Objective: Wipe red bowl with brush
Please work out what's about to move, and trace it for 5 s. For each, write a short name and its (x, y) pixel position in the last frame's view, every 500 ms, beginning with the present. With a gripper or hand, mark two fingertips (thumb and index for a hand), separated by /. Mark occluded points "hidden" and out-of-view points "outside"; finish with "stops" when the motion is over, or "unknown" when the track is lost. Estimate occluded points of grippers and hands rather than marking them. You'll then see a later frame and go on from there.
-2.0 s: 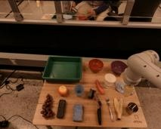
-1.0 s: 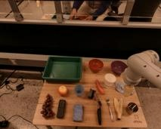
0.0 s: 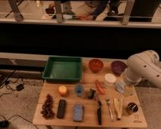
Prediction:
small dark bowl: (50, 11) (48, 15) stops
hand on the left: (52, 8)/(50, 9) (55, 11)/(52, 12) (65, 10)/(62, 10) (71, 12)/(68, 12) (71, 11)/(69, 11) (75, 9)/(73, 9) (80, 9)/(77, 9) (84, 9)/(81, 10) (109, 7)/(110, 9) (120, 10)/(123, 12) (120, 11)/(122, 13)
hand on the right: (87, 18)/(86, 20) (87, 17)/(85, 19) (87, 17)/(85, 19) (86, 15)/(86, 18) (86, 15)/(85, 18) (87, 15)/(87, 18) (88, 16)/(89, 19) (88, 17)/(91, 20) (90, 16)/(92, 19) stops
robot's right gripper: (126, 94)/(121, 76) (126, 94)/(121, 76) (126, 94)/(121, 76) (126, 94)/(121, 76) (126, 94)/(121, 76) (126, 94)/(121, 76) (126, 95)/(122, 77) (125, 97)/(122, 79) (121, 99)/(118, 81) (113, 103)/(111, 84) (104, 107)/(105, 88)

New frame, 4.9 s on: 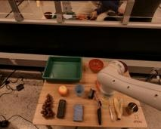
dish brush with black handle: (97, 105) (97, 105) (97, 105) (97, 105) (97, 105) (97, 105) (96, 105) (95, 106) (95, 107) (96, 108) (96, 109)
blue sponge: (78, 113) (78, 113) (78, 113) (78, 113) (78, 113) (78, 113) (78, 113) (78, 113) (78, 113) (77, 115) (77, 116)
hand on the left: (120, 11)/(122, 13) (120, 11)/(122, 13) (120, 11)/(122, 14) (120, 12)/(122, 14) (119, 12)/(122, 14) (119, 12)/(121, 14) (106, 7)/(107, 9) (92, 12)/(90, 14) (82, 17)/(79, 19) (78, 18)/(76, 19) (75, 18)/(72, 20)
hand on the right: (91, 15)/(92, 18) (90, 15)/(92, 18) (90, 15)/(91, 18) (90, 15)/(91, 18) (90, 15)/(91, 18) (90, 15)/(91, 18) (90, 16)/(91, 19) (89, 17)/(90, 19) (88, 17)/(88, 20) (87, 18)/(86, 20) (86, 18)/(85, 20)
robot's right gripper: (105, 106)/(106, 87) (99, 109)/(105, 91) (99, 112)/(107, 96) (96, 114)/(101, 97) (96, 111)/(101, 95) (95, 114)/(100, 98) (92, 115)/(97, 98) (92, 113)/(98, 98) (93, 112)/(98, 97) (95, 110)/(98, 100) (96, 106)/(97, 104)

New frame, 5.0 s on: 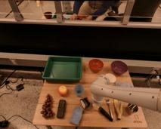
dish brush with black handle: (96, 109) (95, 104) (96, 99) (98, 94) (103, 89) (105, 81) (103, 78) (104, 78) (103, 77) (103, 74) (102, 72)
hand on the left: (75, 18)/(72, 20) (76, 17)/(73, 19) (77, 17)/(75, 19) (76, 16)/(74, 18) (67, 11)/(64, 12) (69, 12)/(66, 13) (70, 12)/(67, 12) (69, 11)/(67, 12) (68, 11)/(66, 12) (66, 10)/(64, 11) (64, 9)/(62, 11)
robot's right gripper: (96, 106)/(97, 104) (95, 101)/(96, 100) (95, 97)/(96, 96) (98, 89)/(99, 88) (104, 85)/(104, 84) (105, 77)/(106, 76) (104, 75)/(104, 74) (104, 75)/(104, 74) (104, 75)/(104, 74) (104, 75)/(104, 74) (103, 69)/(103, 68)

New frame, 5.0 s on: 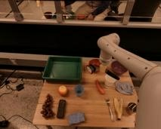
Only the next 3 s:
dish brush with black handle: (102, 72) (103, 68) (102, 65) (105, 63) (107, 63) (107, 62) (104, 61)
hand on the left: (64, 9)/(62, 11) (65, 12)/(63, 13) (65, 14)/(64, 16) (65, 17)/(63, 19) (68, 12)/(66, 14) (67, 15)/(65, 17) (64, 9)/(62, 11)
robot's right gripper: (103, 69)/(103, 68) (104, 65)/(104, 64) (103, 63)/(103, 62) (106, 61)/(106, 60) (108, 61)/(108, 61) (108, 61)/(108, 60) (106, 59)/(107, 59)

